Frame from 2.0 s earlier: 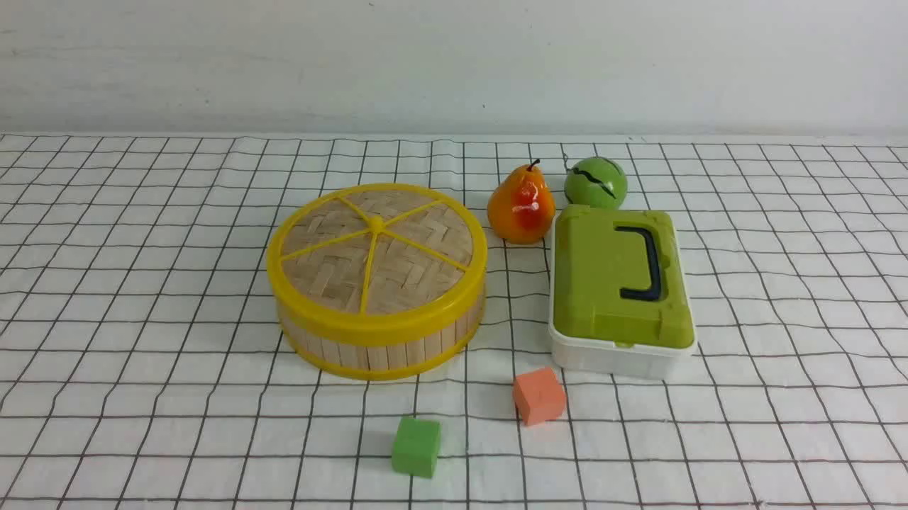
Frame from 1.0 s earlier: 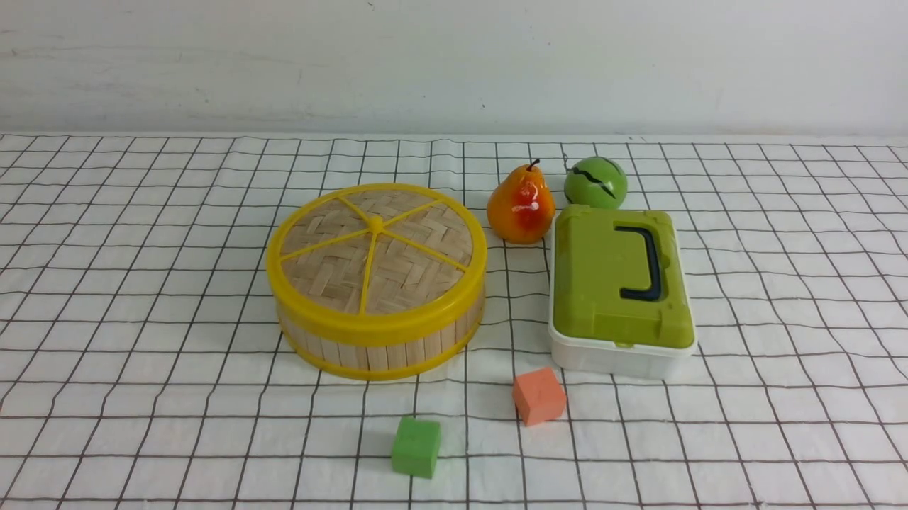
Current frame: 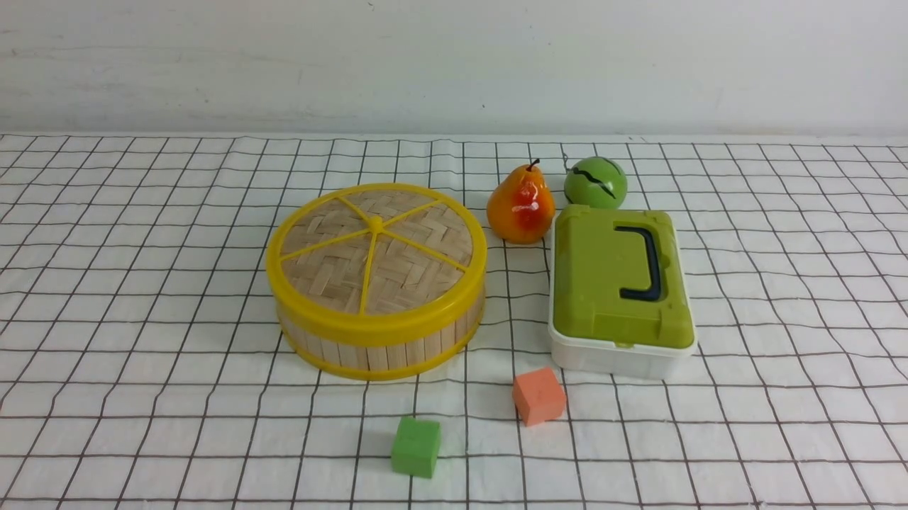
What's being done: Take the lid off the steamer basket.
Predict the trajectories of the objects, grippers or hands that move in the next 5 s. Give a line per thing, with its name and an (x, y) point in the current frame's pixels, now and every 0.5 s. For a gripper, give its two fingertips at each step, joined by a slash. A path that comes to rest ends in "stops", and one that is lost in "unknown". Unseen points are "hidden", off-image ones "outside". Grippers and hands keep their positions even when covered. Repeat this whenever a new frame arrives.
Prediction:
yellow-rimmed woven steamer lid: (376, 261) (376, 261) (376, 261) (376, 261) (376, 261) (373, 251) (367, 234) (202, 267) (133, 306) (140, 320) (140, 320)
robot's left gripper: outside outside outside (94, 130)/(94, 130) (333, 168)/(333, 168) (365, 200)/(395, 204) (368, 213)/(380, 214) (110, 70)/(126, 70) (124, 285)/(142, 281) outside/(5, 6) outside

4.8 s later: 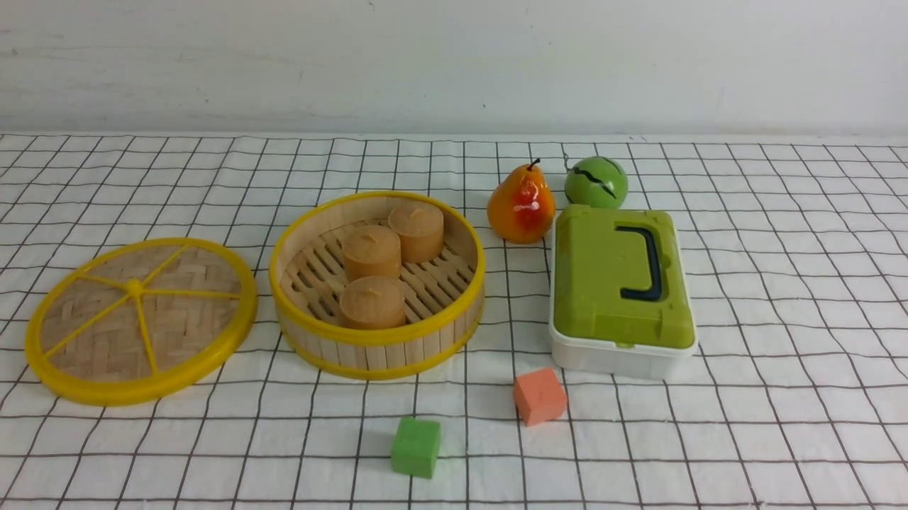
robot's left gripper: outside outside (2, 449)/(2, 449) outside outside stops

